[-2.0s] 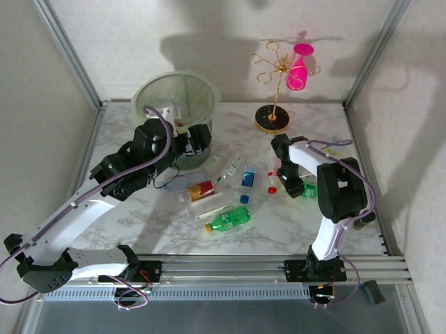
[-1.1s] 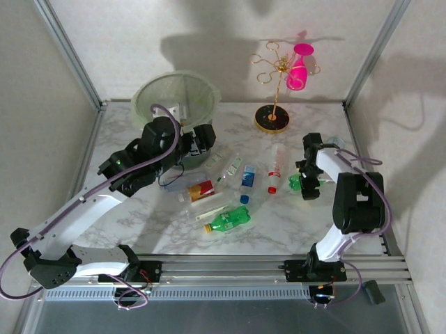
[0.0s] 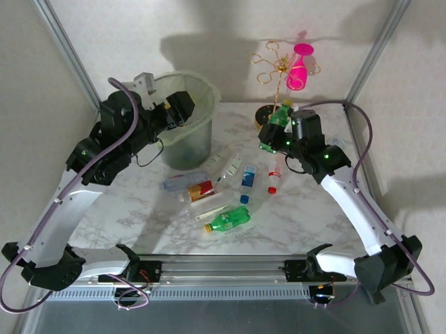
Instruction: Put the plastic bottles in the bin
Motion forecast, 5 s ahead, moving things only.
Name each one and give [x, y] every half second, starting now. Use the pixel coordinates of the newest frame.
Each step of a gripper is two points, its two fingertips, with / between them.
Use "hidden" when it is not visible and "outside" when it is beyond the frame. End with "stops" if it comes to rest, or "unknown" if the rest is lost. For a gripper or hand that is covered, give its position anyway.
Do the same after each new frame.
green bottle with yellow cap: [276, 127] [239, 132] [238, 133] [228, 124] [213, 118] [195, 111] [183, 108] [185, 113] [185, 116] stops
robot's left gripper: [171, 105]/[191, 97] [216, 107]/[228, 101] [237, 112]/[241, 111] [227, 102]/[231, 101] [165, 75]/[170, 72] [163, 81]/[167, 77] [177, 96]/[181, 92] [171, 97]/[183, 86] [157, 108]/[170, 97] [152, 104]/[165, 93] [144, 100]/[156, 91]
robot's right gripper: [262, 132]/[273, 137] [227, 148]/[236, 144] [224, 152]/[232, 147] [223, 144]/[244, 138] [238, 139]/[263, 132] [242, 143]/[268, 137] [245, 143]/[271, 138] [246, 142]/[272, 137] [248, 138]/[275, 133] [249, 132]/[278, 129] [266, 148]/[291, 152]

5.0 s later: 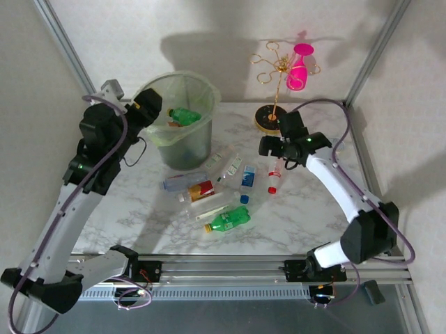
clear bottle with red cap and label: [275, 168] [275, 168] [276, 168] [275, 164] [262, 147] [244, 148] [239, 148] [234, 140] [205, 111] [165, 84] [174, 104]
robot's left gripper: [144, 101]/[156, 91] [147, 121]/[160, 115] [147, 126]/[159, 120] [152, 123]/[164, 117] [181, 118]/[199, 112] [215, 124]/[231, 122] [239, 130]/[249, 130] [240, 120]/[247, 120] [183, 88]/[191, 83] [147, 73]/[153, 64] [158, 94]/[165, 84]
robot's right gripper: [266, 148]/[291, 153] [267, 166]/[289, 169] [267, 172]/[284, 175] [272, 168]/[284, 170] [247, 149]/[259, 149] [227, 159]/[237, 155] [228, 158]/[237, 154] [227, 154]/[248, 146] [238, 144]/[263, 138] [240, 148]/[266, 141] [243, 152]/[269, 145]

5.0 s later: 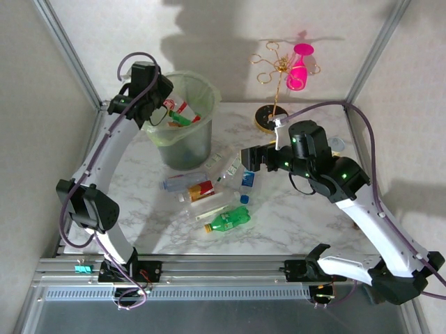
clear bottle with red cap and label: [174, 104] [176, 117] [176, 118] [176, 118] [176, 118] [176, 118] [176, 118] [176, 118] hidden hidden hidden
clear bottle with blue cap and label: [248, 182] [248, 182] [248, 182] [248, 182] [248, 182] [248, 182] [250, 182] [251, 159] [244, 137] [242, 138] [240, 138]
robot's left gripper: [158, 94]/[165, 84] [158, 105]/[169, 90] [159, 95]/[167, 85] [165, 99]/[176, 92] [157, 112]/[169, 105] [150, 117]/[163, 110] [153, 117]/[166, 110] [167, 107]/[179, 101] [211, 108]/[226, 103] [231, 115]/[247, 112] [234, 115]/[245, 114]
robot's right gripper: [243, 152]/[269, 145] [243, 155]/[268, 149] [243, 157]/[268, 150] [239, 175]/[263, 172] [242, 180]/[265, 184] [241, 182]/[260, 185] [246, 182]/[256, 184] [248, 159]/[260, 160] [234, 138]/[245, 136] [232, 141]/[241, 137] [231, 141]/[243, 136]

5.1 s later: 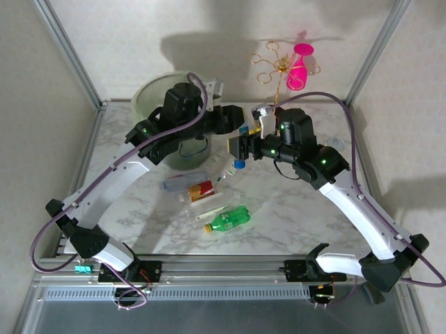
clear bottle with blue cap and label: [240, 138] [200, 110] [170, 83] [176, 91] [190, 101] [192, 101] [192, 99] [192, 102] [191, 104] stops
robot's left gripper: [234, 116]/[245, 115] [195, 95]/[204, 90] [147, 68]/[153, 60] [157, 81]/[163, 73] [169, 98]/[180, 84] [150, 81]/[161, 67] [185, 78]/[190, 75] [196, 85]/[201, 82] [186, 89]/[190, 86] [180, 90]/[187, 85] [197, 101]/[211, 102]
robot's right gripper: [229, 142]/[245, 135] [230, 141]/[253, 133] [237, 146]/[261, 138] [242, 152]/[266, 144] [244, 156]/[267, 150] [245, 157]/[268, 150] [242, 156]/[264, 150] [243, 158]/[265, 153] [241, 159]/[263, 154] [240, 161]/[262, 156] [249, 164]/[273, 161]

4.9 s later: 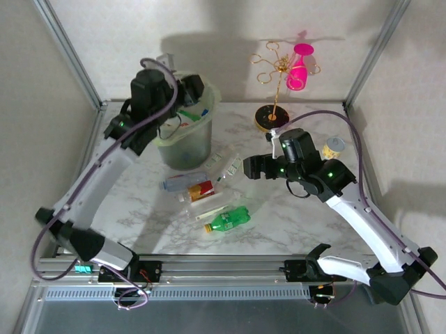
green bottle with yellow cap: [229, 220] [229, 220] [229, 220] [228, 220] [227, 220] [227, 219] [227, 206] [227, 191] [206, 142] [178, 85] [177, 87]
robot's left gripper: [187, 83]/[200, 79] [223, 159]/[236, 168] [232, 197]/[243, 209] [229, 209]/[239, 221] [226, 208]/[235, 220] [228, 208]/[236, 218] [229, 204]/[237, 214] [230, 186]/[238, 193] [214, 119]/[223, 120] [170, 77]/[176, 69] [166, 86]/[169, 77]
robot's right gripper: [246, 164]/[270, 160] [261, 165]/[285, 167] [269, 164]/[294, 168] [270, 165]/[294, 170] [268, 171]/[292, 175] [267, 171]/[292, 175] [267, 171]/[291, 175] [267, 165]/[291, 169] [266, 158]/[291, 162] stops

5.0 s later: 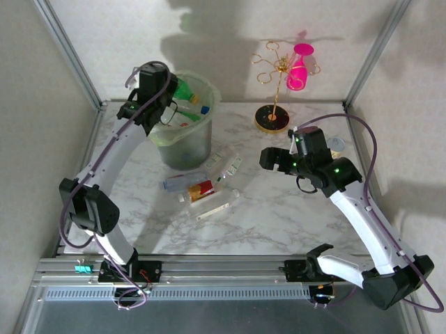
green bottle with yellow cap: [178, 88] [182, 102] [184, 109] stops
clear bottle with white cap and pale label: [213, 205] [213, 205] [213, 205] [213, 205] [213, 205] [213, 205] [213, 205] [213, 207] [214, 209] [216, 207] [225, 180]
robot's left gripper: [167, 87]/[170, 78] [175, 104]/[183, 89] [160, 92]/[168, 76] [189, 113]/[202, 108] [203, 167]/[219, 174] [204, 187]/[221, 197] [206, 194]/[220, 204] [209, 200]/[223, 209] [209, 202]/[224, 213] [210, 199]/[221, 207] [222, 183]/[232, 190]
robot's right gripper: [265, 157]/[289, 162] [264, 159]/[289, 163] [264, 160]/[289, 164] [256, 164]/[277, 167] [250, 164]/[272, 167] [255, 166]/[278, 169] [257, 168]/[280, 170] [256, 168]/[280, 171] [257, 170]/[280, 173] [257, 171]/[280, 173] [265, 160]/[289, 164]

